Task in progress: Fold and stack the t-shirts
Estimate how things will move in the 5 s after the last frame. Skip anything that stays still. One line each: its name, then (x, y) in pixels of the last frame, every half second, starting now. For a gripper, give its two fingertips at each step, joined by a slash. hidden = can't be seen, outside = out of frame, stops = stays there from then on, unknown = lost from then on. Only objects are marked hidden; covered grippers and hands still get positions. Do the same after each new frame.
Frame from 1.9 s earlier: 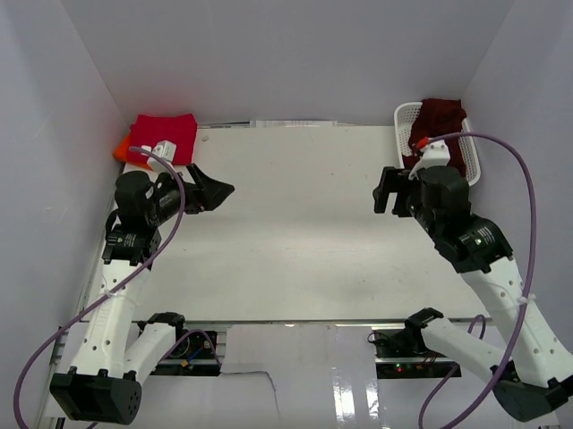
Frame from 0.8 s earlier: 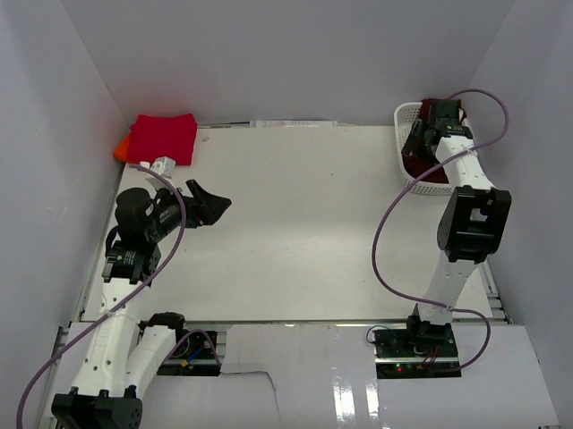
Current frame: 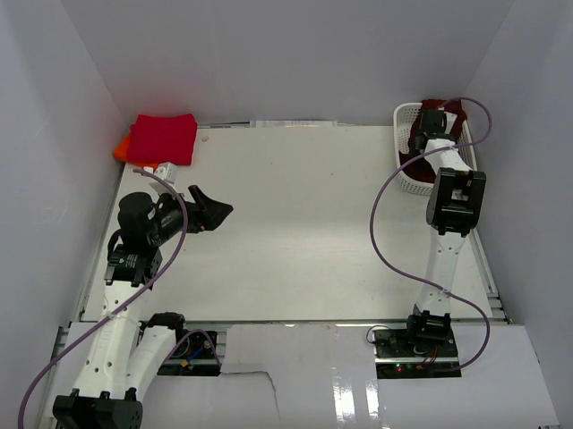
dark red t-shirt: (433, 142) (433, 142) (427, 138) (378, 123) (338, 155) (321, 229) (314, 253) (309, 252) (307, 252) (303, 250) (296, 245)
white perforated basket: (434, 148) (435, 148) (435, 148) (425, 152) (419, 154) stops
robot's left gripper: (210, 206)/(231, 206) (212, 208)/(232, 207) (214, 211)/(234, 211) (215, 214)/(234, 214) (215, 214)/(234, 214) (212, 213)/(233, 213) (212, 211)/(232, 211) (212, 211)/(233, 212) (229, 223)/(245, 221) (247, 228)/(263, 226) (246, 225)/(263, 223)
robot's right gripper: (421, 158)/(438, 164) (434, 156)/(434, 156) (427, 122)/(427, 122) (367, 95)/(367, 95) (361, 76)/(362, 76) (324, 216)/(324, 216) (298, 238)/(298, 237) (290, 215)/(313, 206) (332, 249)/(359, 248) (327, 248)/(348, 248) (302, 203)/(302, 203)

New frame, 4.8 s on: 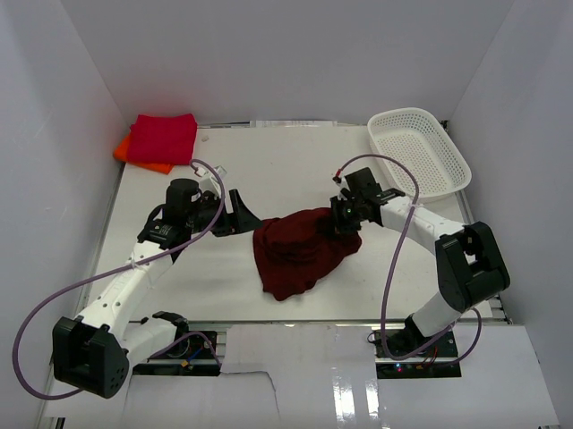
dark red t-shirt: (300, 248) (293, 242) (287, 235) (283, 231) (283, 231) (282, 230) (282, 224) (287, 211) (294, 205) (297, 206) (299, 206)
robot's left gripper: (246, 225)/(263, 223) (247, 226)/(264, 224) (247, 221)/(266, 219) (243, 216)/(263, 214) (241, 214)/(262, 212) (239, 215)/(260, 213) (233, 214)/(255, 213) (234, 193)/(256, 193) (235, 174)/(257, 180) (257, 163)/(273, 173) (291, 167)/(302, 179)
robot's right gripper: (326, 235)/(327, 235) (286, 190)/(286, 190) (286, 181)/(301, 178) (320, 222)/(340, 216) (315, 219)/(332, 214) (311, 213)/(311, 213) (281, 175)/(281, 175) (279, 150)/(279, 150) (295, 114)/(295, 114) (292, 127)/(292, 127) (290, 120)/(290, 120)

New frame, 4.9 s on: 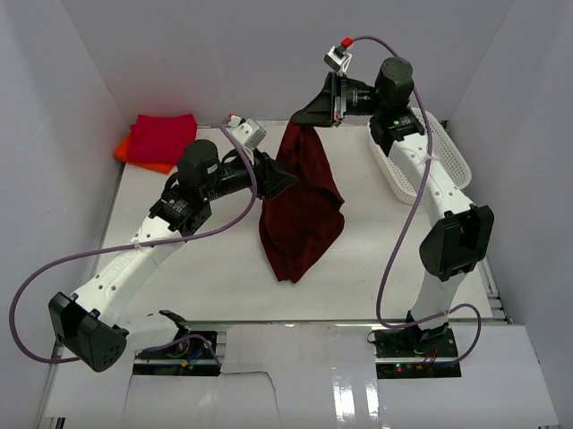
dark red t-shirt: (299, 206) (298, 207) (298, 207) (298, 208) (297, 209) (296, 209) (295, 218) (295, 227) (295, 232) stops
robot's left gripper: (287, 167)/(297, 177) (290, 161)/(304, 174) (274, 154)/(291, 165) (285, 160)/(285, 160) (291, 146)/(291, 146) (303, 137)/(303, 137) (312, 166)/(312, 166) (299, 214)/(299, 214) (299, 238)/(299, 238) (302, 232)/(302, 232) (301, 230)/(301, 230)
robot's right gripper: (292, 119)/(292, 119) (284, 124)/(284, 124) (284, 124)/(284, 124) (284, 129)/(284, 129) (301, 108)/(302, 109) (315, 157)/(327, 156) (329, 182)/(346, 170) (325, 195)/(336, 183) (326, 238)/(334, 225) (319, 233)/(329, 223) (309, 229)/(318, 221)

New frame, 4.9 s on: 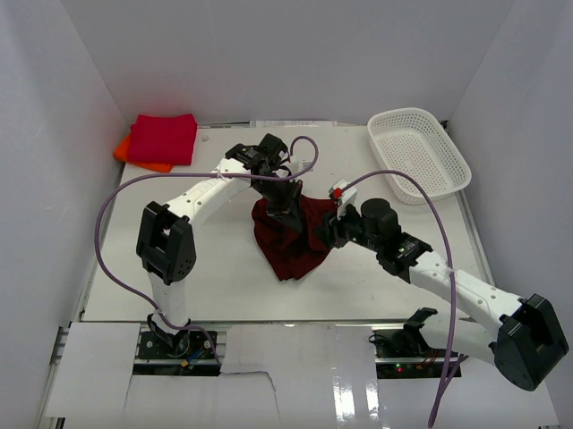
dark red t-shirt: (295, 232) (295, 232) (295, 232) (295, 231) (295, 230) (296, 229) (296, 229) (296, 230) (296, 230) (296, 229) (297, 219)
robot's left gripper: (301, 230)/(301, 230) (301, 230)/(301, 230) (302, 229)/(302, 229) (299, 224)/(299, 224) (301, 210)/(301, 210) (298, 204)/(298, 204) (300, 205)/(300, 205) (300, 213)/(300, 213) (300, 213)/(300, 213) (298, 213)/(303, 213) (278, 186)/(288, 188)
robot's right gripper: (312, 229)/(322, 221) (304, 224)/(313, 216) (303, 218)/(304, 217) (309, 202)/(309, 202) (321, 212)/(321, 212) (348, 221)/(349, 221) (322, 209)/(339, 199) (305, 202)/(318, 191) (298, 199)/(303, 194) (298, 197)/(298, 197) (311, 145)/(311, 145)

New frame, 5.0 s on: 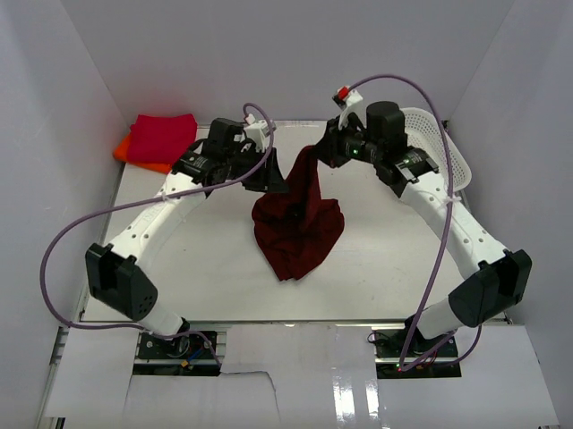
dark red t-shirt: (297, 220) (298, 213) (299, 209) (299, 209) (299, 211) (298, 212) (297, 205) (297, 205) (293, 218) (223, 241) (236, 260)
robot's left gripper: (280, 188)/(289, 189) (268, 204)/(279, 209) (275, 193)/(286, 198) (260, 169)/(276, 174) (272, 168)/(287, 175) (290, 171)/(290, 171) (291, 134)/(291, 134) (282, 132)/(282, 132) (258, 170)/(258, 170) (151, 143)/(151, 143) (281, 173)/(281, 173)
robot's right gripper: (310, 150)/(310, 150) (315, 113)/(315, 113) (317, 113)/(317, 113) (315, 115)/(315, 115) (314, 119)/(314, 119) (313, 124)/(313, 124) (315, 133)/(315, 133) (316, 136)/(316, 136) (269, 183)/(269, 183) (405, 134)/(405, 134) (308, 164)/(318, 158)

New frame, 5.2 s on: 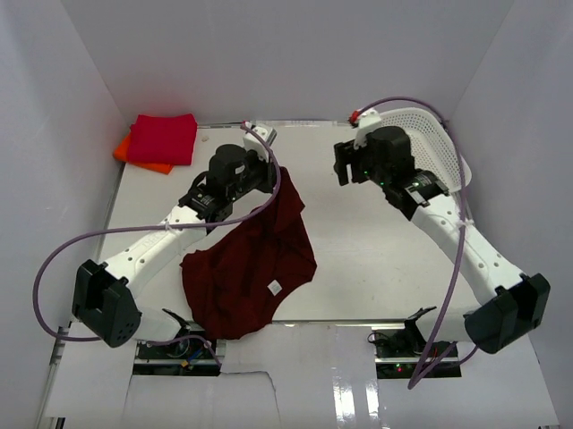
dark red t-shirt: (248, 266) (250, 265) (250, 262) (251, 260) (251, 258) (253, 256) (253, 256) (253, 256) (253, 256) (253, 256) (260, 255)
robot's left gripper: (284, 169)/(284, 169) (293, 165)/(293, 165) (293, 157)/(293, 157) (292, 156)/(292, 156) (292, 152)/(292, 152) (294, 152)/(294, 152) (294, 153)/(294, 153) (295, 153)/(295, 153) (295, 154)/(295, 154) (295, 154)/(295, 154) (287, 155)/(297, 159)
robot's right gripper: (333, 167)/(356, 158) (326, 194)/(348, 186) (309, 193)/(323, 187) (300, 194)/(309, 188) (298, 196)/(304, 191) (296, 196)/(300, 193) (296, 194)/(300, 191) (300, 194)/(304, 191) (303, 192)/(308, 189) (305, 189)/(305, 189) (312, 184)/(312, 184)

